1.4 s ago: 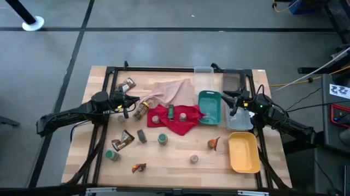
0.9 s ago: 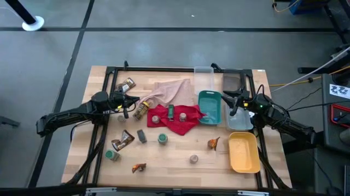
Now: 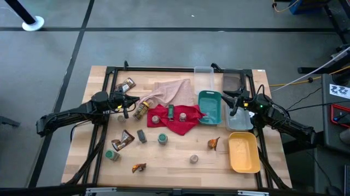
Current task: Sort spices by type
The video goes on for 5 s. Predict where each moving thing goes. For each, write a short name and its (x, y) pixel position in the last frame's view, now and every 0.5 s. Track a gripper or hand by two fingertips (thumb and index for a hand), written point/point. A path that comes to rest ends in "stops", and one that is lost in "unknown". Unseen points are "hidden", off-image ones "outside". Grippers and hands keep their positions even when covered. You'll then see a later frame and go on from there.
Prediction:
robot's left gripper: (140, 99)/(140, 99) (140, 99)/(140, 99) (140, 99)/(140, 99) (138, 94)/(139, 95) (137, 91)/(138, 95) (145, 93)/(146, 97) (139, 103)/(142, 107) (140, 107)/(142, 111) (138, 105)/(143, 111) (137, 108)/(142, 113) (138, 110)/(143, 115)

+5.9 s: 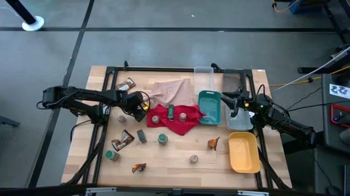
spice jar with yellow lid: (141, 109) (154, 100) (167, 91) (182, 94) (189, 96) (195, 99) (194, 107) (193, 108) (193, 109) (193, 109) (197, 101)
robot's left gripper: (139, 111)/(143, 115) (153, 102)/(156, 106) (167, 92)/(169, 98) (183, 97)/(184, 102) (194, 98)/(196, 104) (194, 99)/(196, 105) (192, 108)/(193, 115) (192, 109)/(193, 115) (192, 109)/(193, 115) (192, 109)/(193, 116) (191, 104)/(193, 112)
robot's right gripper: (221, 98)/(222, 93) (222, 96)/(224, 91) (224, 94)/(225, 89) (224, 96)/(223, 90) (218, 97)/(217, 91) (211, 98)/(209, 90) (203, 102)/(201, 93) (200, 111)/(197, 103) (196, 113)/(194, 104) (195, 112)/(194, 105) (197, 105)/(197, 97)

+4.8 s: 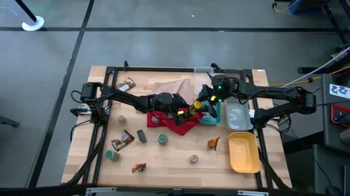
spice jar with yellow lid: (193, 108) (204, 89) (226, 70) (231, 74) (231, 77) stops
robot's left gripper: (192, 106)/(193, 115) (191, 101)/(193, 109) (191, 101)/(193, 109) (191, 101)/(193, 109) (191, 101)/(193, 109) (191, 101)/(193, 109) (191, 101)/(193, 109) (191, 101)/(193, 109) (185, 101)/(187, 109) (168, 103)/(174, 108) (166, 105)/(173, 109)
robot's right gripper: (195, 110)/(194, 103) (205, 91)/(207, 83) (225, 71)/(230, 65) (228, 73)/(235, 69) (225, 74)/(231, 70) (225, 75)/(231, 71) (227, 75)/(233, 71) (228, 75)/(236, 70) (229, 68)/(238, 63) (226, 62)/(234, 57) (215, 62)/(223, 56)

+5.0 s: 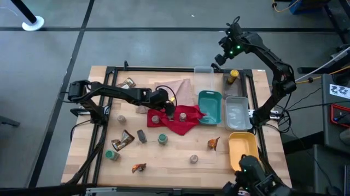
green rectangular spice tin: (171, 112) (171, 112) (171, 112) (171, 112) (171, 111) (179, 103) (185, 101) (186, 100) (186, 98) (190, 85) (200, 71)
robot's left gripper: (166, 105)/(173, 109) (168, 108)/(174, 111) (168, 111)/(175, 114) (168, 112)/(172, 114) (170, 111)/(172, 113) (178, 102)/(179, 105) (183, 103)/(184, 106) (184, 102)/(184, 106) (183, 100)/(184, 105) (177, 94)/(180, 101) (176, 95)/(178, 102)
robot's right gripper: (215, 62)/(223, 56) (204, 68)/(210, 61) (196, 76)/(200, 68) (195, 84)/(197, 75) (192, 94)/(191, 85) (190, 102)/(187, 93) (186, 104)/(184, 94) (186, 103)/(185, 97) (186, 102)/(185, 98) (191, 89)/(191, 85) (203, 72)/(204, 69)

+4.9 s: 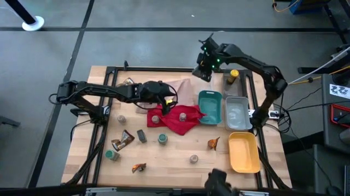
green rectangular spice tin: (199, 71) (205, 71) (204, 73) (205, 74) (207, 74) (208, 74) (207, 73) (207, 73) (207, 73) hidden hidden
robot's left gripper: (176, 95)/(178, 102) (176, 95)/(178, 102) (176, 95)/(178, 102) (176, 95)/(178, 102) (176, 95)/(178, 102) (176, 95)/(178, 102) (172, 97)/(174, 104) (151, 111)/(151, 119) (144, 123)/(141, 130) (143, 129)/(138, 135) (144, 131)/(139, 136)
robot's right gripper: (201, 73)/(203, 69) (205, 72)/(206, 69) (204, 75)/(206, 71) (205, 75)/(207, 71) (210, 76)/(212, 72) (211, 75)/(213, 70) (213, 71)/(215, 66) (207, 74)/(209, 70) (198, 86)/(199, 81) (196, 96)/(196, 91) (194, 103)/(193, 98)

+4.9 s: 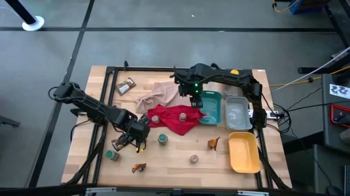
green rectangular spice tin: hidden hidden hidden (164, 120) (182, 98) (197, 78) (200, 76) (201, 74) (201, 74) (201, 76) (202, 77)
human hand: outside outside outside outside outside outside outside (184, 186)/(182, 180) (184, 187)/(183, 181) (187, 189)/(185, 184) (188, 191)/(187, 186)
robot's left gripper: (144, 130)/(139, 136) (145, 132)/(140, 136) (147, 130)/(144, 133) (156, 122)/(154, 126) (181, 91)/(181, 95) (195, 75)/(195, 79) (202, 74)/(202, 78) (198, 71)/(199, 74) (199, 74)/(200, 78) (201, 77)/(201, 80) (202, 78)/(202, 82)
robot's right gripper: (194, 102)/(193, 97) (198, 105)/(197, 100) (202, 105)/(201, 99) (211, 108)/(211, 102) (208, 110)/(208, 104) (209, 102)/(210, 96) (210, 99)/(211, 93) (210, 99)/(211, 93) (211, 93)/(213, 87) (208, 81)/(210, 76) (205, 80)/(207, 75)

